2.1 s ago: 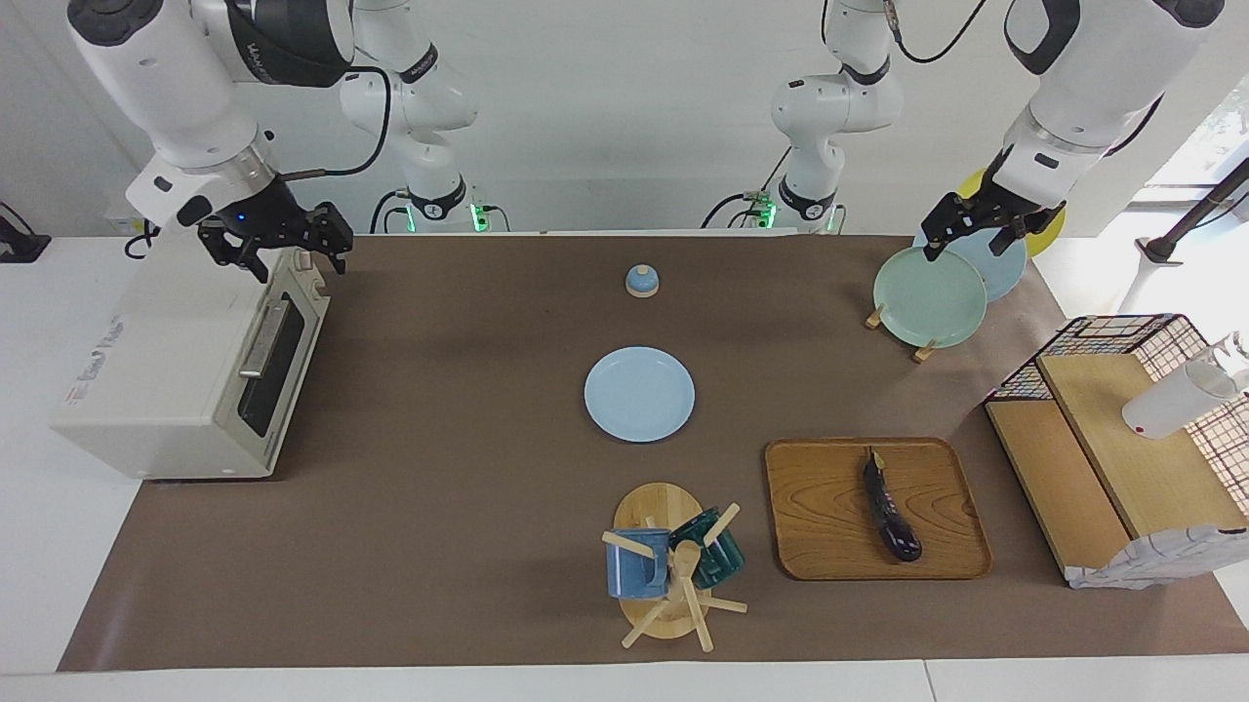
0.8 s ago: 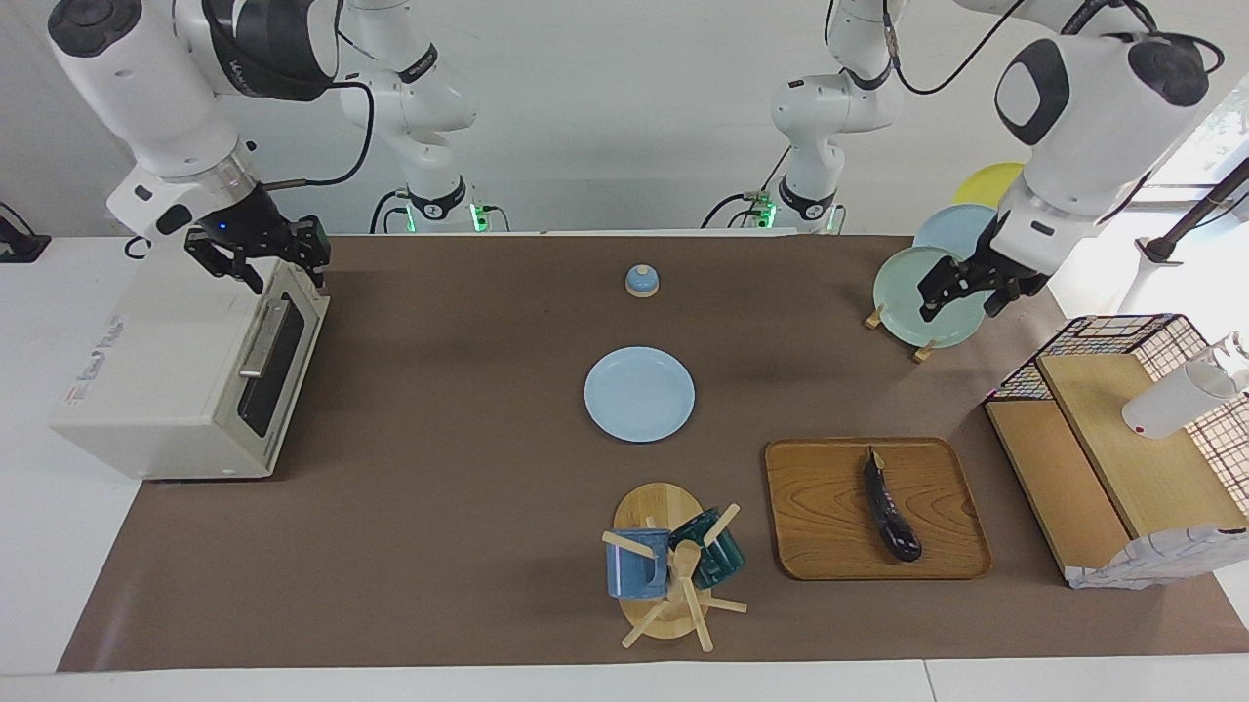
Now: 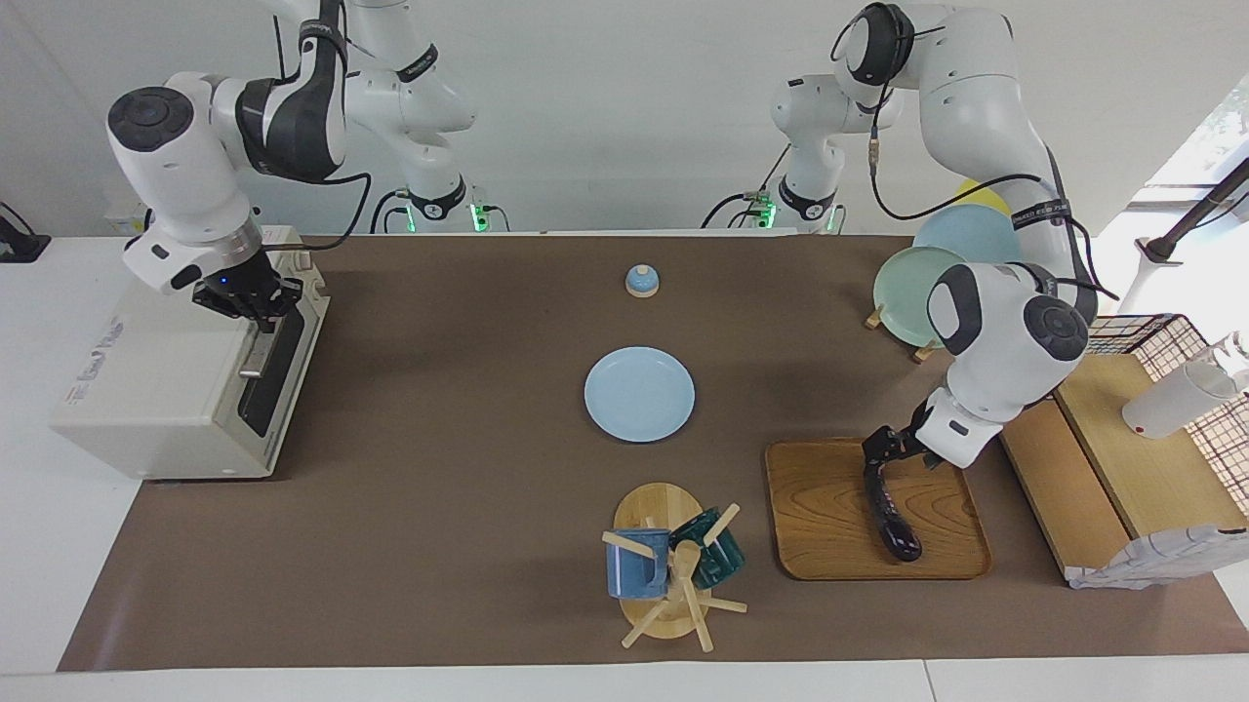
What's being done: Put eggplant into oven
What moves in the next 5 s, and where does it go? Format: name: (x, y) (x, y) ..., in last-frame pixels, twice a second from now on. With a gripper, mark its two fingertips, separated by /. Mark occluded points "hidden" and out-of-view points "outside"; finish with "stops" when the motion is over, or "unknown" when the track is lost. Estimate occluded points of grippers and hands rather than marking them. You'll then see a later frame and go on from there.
dark purple eggplant: (890, 509) (890, 509) (890, 509) (891, 510) (895, 506) (837, 452) (724, 404) (646, 389) (641, 394) stops
oven door with glass window: (271, 371) (271, 371) (273, 371) (287, 373) (329, 387) (335, 392) stops
robot's left gripper: (876, 468)/(930, 465) (855, 489)/(910, 489) (851, 489)/(900, 491) (861, 492)/(895, 493) (873, 489)/(889, 489) (820, 418)/(836, 418) (666, 378)/(682, 378) (628, 376)/(643, 377) (623, 379)/(648, 380) (697, 374)/(750, 373) (876, 353)/(933, 352)
robot's right gripper: (267, 328)/(267, 328) (270, 338)/(271, 338) (277, 341)/(277, 341) (341, 360)/(342, 360) (389, 394)/(390, 393) (398, 398)/(398, 397) (408, 400)/(416, 399) (390, 393)/(444, 386) (431, 379)/(487, 370) (503, 374)/(558, 363) (626, 361)/(680, 351)

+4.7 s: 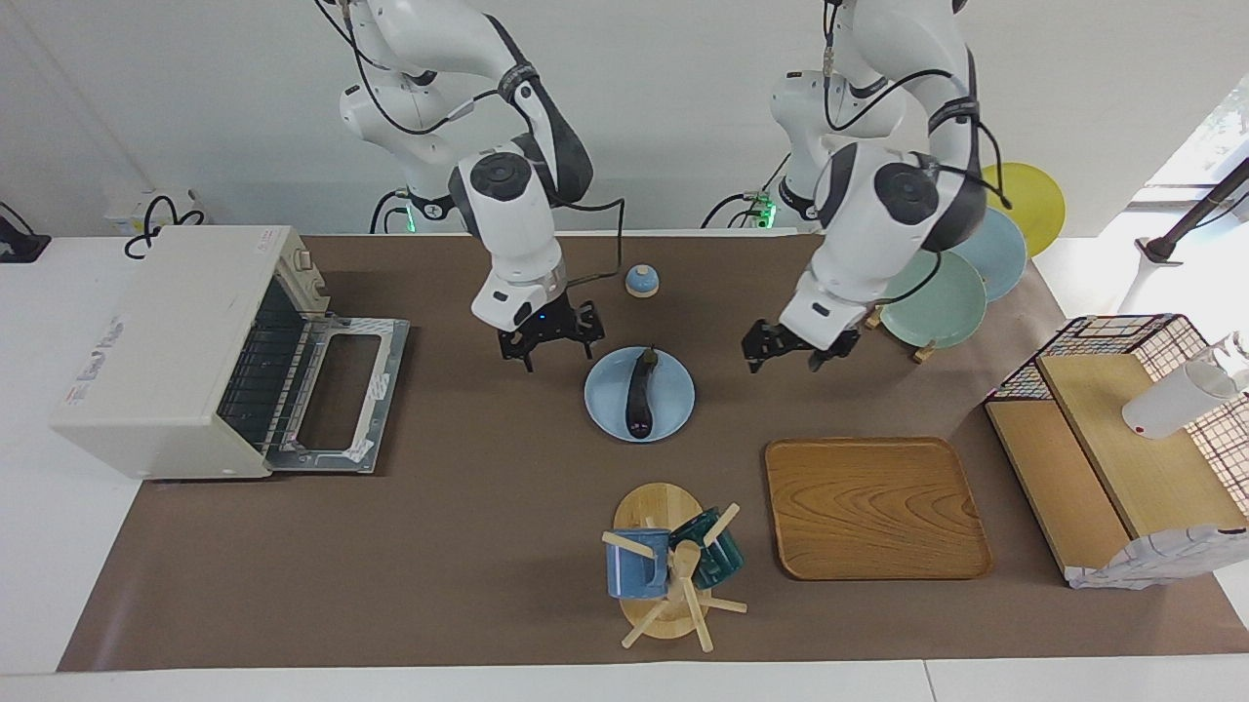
dark purple eggplant: (638, 396) (638, 396) (638, 396) (631, 397) (581, 403) (470, 390) (353, 369) (292, 371) (246, 371) (284, 359) (277, 362)
light blue plate: (640, 394) (640, 394) (640, 394) (635, 395) (594, 403) (489, 388) (370, 363) (314, 366) (267, 368) (279, 367) (281, 368)
robot's left gripper: (791, 369)/(847, 367) (905, 323)/(963, 322) (906, 272)/(967, 272) (920, 261)/(985, 261) stops
robot's right gripper: (551, 367)/(605, 355) (663, 381)/(716, 372) (674, 406)/(715, 398) (686, 405)/(696, 404) (647, 395)/(649, 395) (500, 372)/(502, 372) (392, 351)/(394, 351) (315, 351)/(317, 351) (320, 354)/(327, 353) (346, 348)/(373, 342) (423, 388)/(424, 387)

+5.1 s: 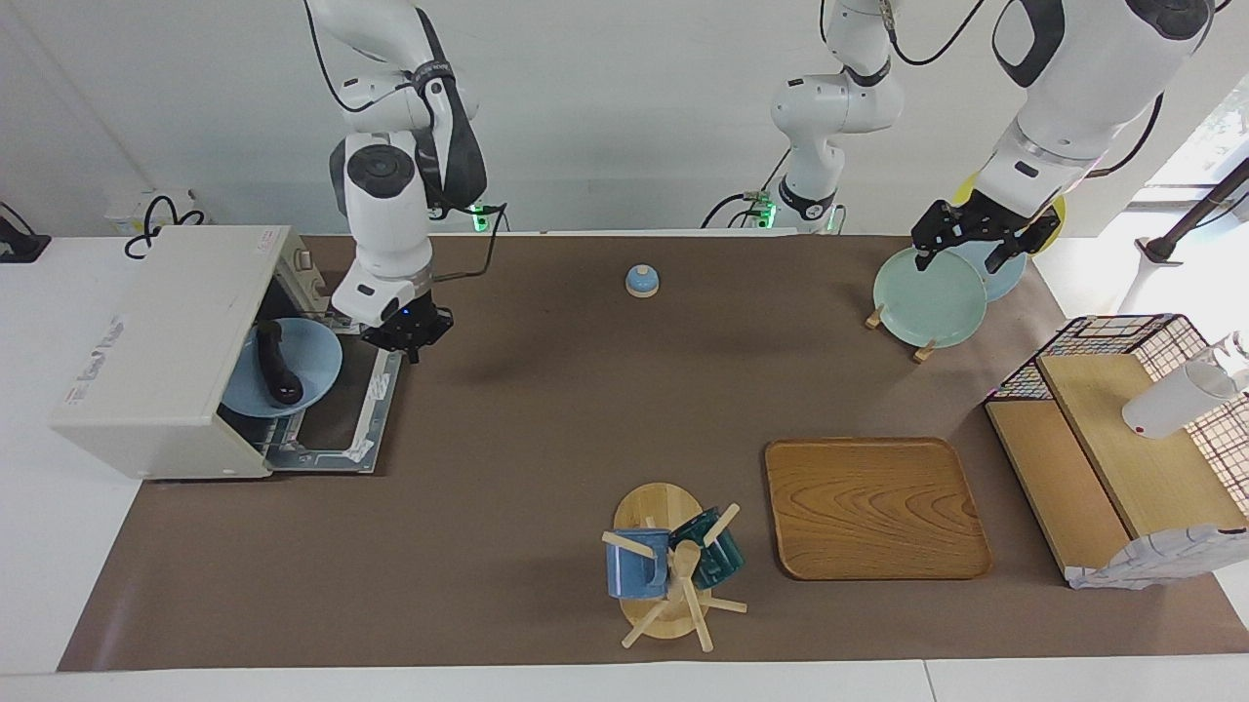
dark purple eggplant: (275, 363) (275, 363) (283, 361) (262, 362) (239, 363) hidden hidden hidden hidden hidden hidden
light blue plate: (281, 369) (281, 369) (281, 369) (264, 366) (247, 363) (232, 366) stops
oven door with glass window: (338, 394) (338, 394) (338, 394) (315, 384) (292, 373) (277, 371) stops
robot's right gripper: (419, 393)/(420, 393) (417, 391)/(417, 391) (402, 392)/(402, 392) (394, 388)/(395, 388) (331, 362)/(331, 362) (281, 346)/(281, 346) (275, 313)/(284, 311) (260, 272)/(323, 261) (276, 266)/(347, 254) stops

